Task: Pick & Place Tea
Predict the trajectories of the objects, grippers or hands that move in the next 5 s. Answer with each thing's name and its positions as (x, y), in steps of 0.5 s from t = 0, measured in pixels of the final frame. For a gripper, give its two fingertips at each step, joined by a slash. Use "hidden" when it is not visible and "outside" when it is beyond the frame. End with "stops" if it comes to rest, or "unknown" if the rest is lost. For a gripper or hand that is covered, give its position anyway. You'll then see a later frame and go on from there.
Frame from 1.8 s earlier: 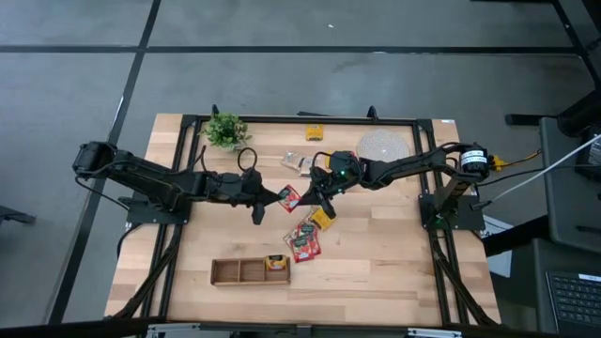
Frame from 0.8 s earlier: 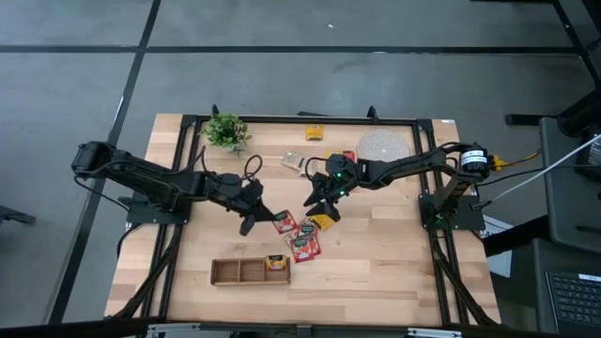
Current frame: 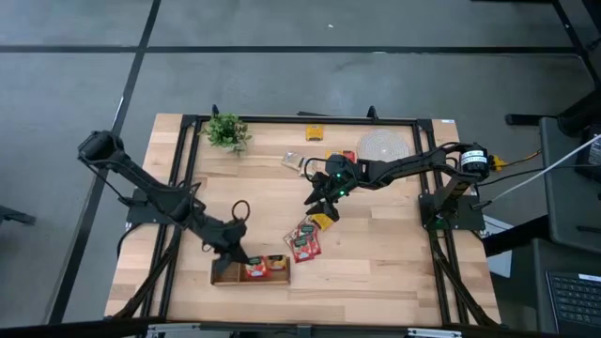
robot's left gripper: (249, 262)/(249, 262) (243, 258)/(243, 258) (245, 253)/(245, 254) (246, 252)/(246, 254) (253, 242)/(253, 245) (263, 222)/(263, 223) stops
robot's right gripper: (307, 213)/(305, 204) (306, 211)/(305, 201) (305, 209)/(304, 200) (305, 210)/(304, 200) (305, 210)/(304, 200) (316, 221)/(317, 213) (317, 223)/(318, 216) (314, 230)/(315, 224) (314, 230)/(314, 225) (312, 232)/(313, 226) (310, 231)/(310, 228)

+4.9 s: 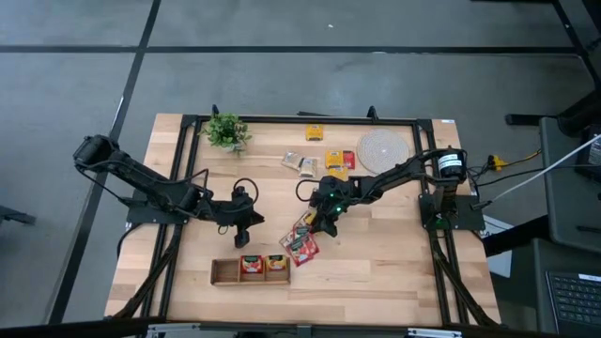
red tea packet: (302, 236) (296, 232) (290, 228) (285, 224) (274, 229) (272, 232) (272, 235) (270, 225) (269, 222) (269, 223) (266, 232)
robot's left gripper: (264, 219)/(265, 220) (264, 219)/(265, 220) (264, 219)/(265, 220) (264, 215)/(265, 217) (260, 192)/(261, 194) (259, 182)/(260, 183) (262, 189)/(263, 191) (265, 206)/(266, 215) (268, 209)/(268, 219) (268, 216)/(268, 216) (266, 224)/(266, 224)
robot's right gripper: (310, 232)/(310, 228) (310, 230)/(310, 229) (305, 225)/(305, 225) (294, 219)/(294, 219) (285, 223)/(285, 223) (280, 232)/(280, 232) (282, 227)/(282, 227) (281, 216)/(281, 216) (280, 215)/(280, 215) (279, 214)/(279, 214) (289, 223)/(288, 219)

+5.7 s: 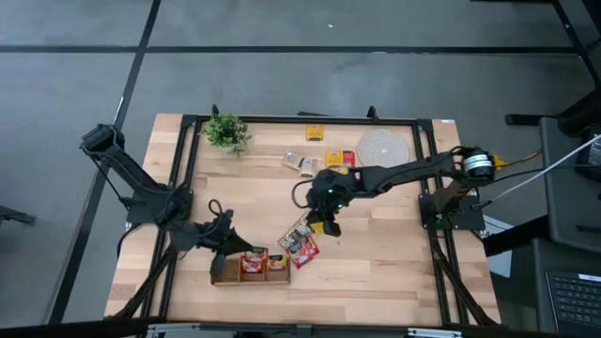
red tea packet: (256, 255) (255, 267) stops
robot's left gripper: (253, 249)/(253, 249) (255, 262)/(255, 262) (248, 257)/(248, 257) (249, 253)/(249, 254) (251, 249)/(251, 252) (255, 243)/(255, 246) (267, 213)/(268, 216) (273, 181)/(274, 184) (275, 170)/(276, 173) stops
robot's right gripper: (308, 222)/(308, 219) (321, 212)/(321, 209) (321, 211)/(321, 208) (321, 211)/(321, 208) (321, 211)/(321, 208) (323, 212)/(323, 209) (329, 178)/(330, 175) (345, 180)/(351, 177) (341, 180)/(350, 176) (335, 181)/(344, 178) (340, 176)/(342, 175)

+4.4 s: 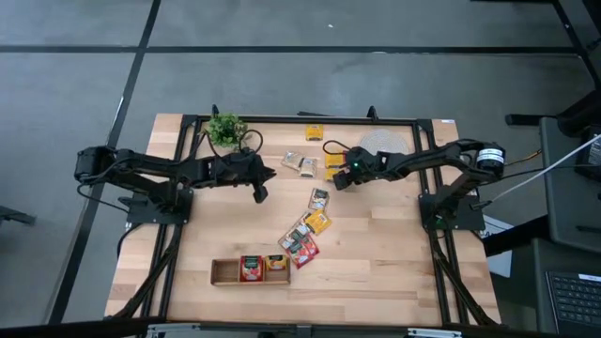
yellow tea packet: (335, 174) (333, 174) (330, 175) (327, 171) (315, 169) (308, 169) (303, 170) (299, 170) (299, 170) (300, 172) (300, 178)
yellow tea packet: (333, 160) (330, 160) (327, 161) (321, 158) stops
robot's left gripper: (275, 171)/(277, 174) (275, 171)/(276, 174) (276, 171)/(277, 174) (278, 169)/(280, 172) (285, 164)/(287, 174) (287, 163)/(289, 175) (288, 163)/(289, 175) (291, 167)/(290, 177) (295, 168)/(295, 173) (295, 172)/(295, 172) (293, 178)/(293, 179)
robot's right gripper: (336, 181)/(345, 178) (339, 177)/(343, 175) (339, 174)/(339, 174) (333, 171)/(333, 171) (323, 171)/(323, 171) (316, 169)/(316, 169) (311, 171)/(311, 171) (310, 170)/(310, 170) (310, 171)/(310, 171) (310, 171)/(310, 170) (313, 183)/(314, 179)

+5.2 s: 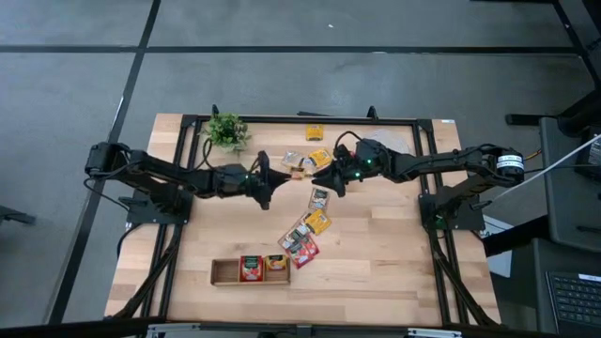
yellow tea packet: (298, 175) (293, 166) (293, 166) (293, 166) (299, 168) (303, 177) (301, 187) (296, 185) (292, 182) stops
robot's left gripper: (292, 177)/(292, 177) (290, 172)/(290, 172) (291, 173)/(291, 174) (290, 171)/(290, 172) (287, 168)/(289, 177) (286, 172)/(288, 184) (278, 168)/(281, 179) (279, 168)/(281, 178) (281, 169)/(282, 180) (289, 171)/(289, 179) (288, 180)/(288, 181)
robot's right gripper: (312, 182)/(313, 176) (309, 170)/(310, 169) (299, 169)/(299, 167) (297, 171)/(297, 171) (300, 174)/(300, 174) (312, 182)/(312, 182) (305, 192)/(305, 192) (298, 189)/(298, 188) (294, 185)/(294, 185) (293, 187)/(293, 187) (295, 190)/(295, 187)

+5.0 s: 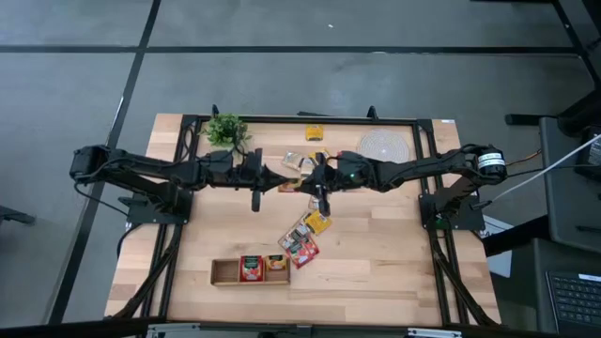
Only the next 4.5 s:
yellow tea packet: (290, 185) (280, 218) (274, 251) (275, 262) (275, 263) (275, 262) (275, 266) stops
robot's left gripper: (288, 180)/(288, 181) (280, 208)/(280, 208) (273, 241)/(273, 241) (273, 258)/(273, 258) (274, 256)/(274, 256) (274, 251)/(275, 252) (278, 248)/(279, 253) (281, 223)/(282, 229) (282, 203)/(284, 208) (281, 188)/(283, 191)
robot's right gripper: (295, 190)/(295, 187) (306, 205)/(306, 196) (312, 219)/(312, 210) (315, 228)/(317, 219) (312, 232)/(316, 223) (306, 234)/(310, 225) (305, 234)/(309, 225) (306, 231)/(309, 222) (310, 220)/(315, 213) (319, 216)/(323, 211)

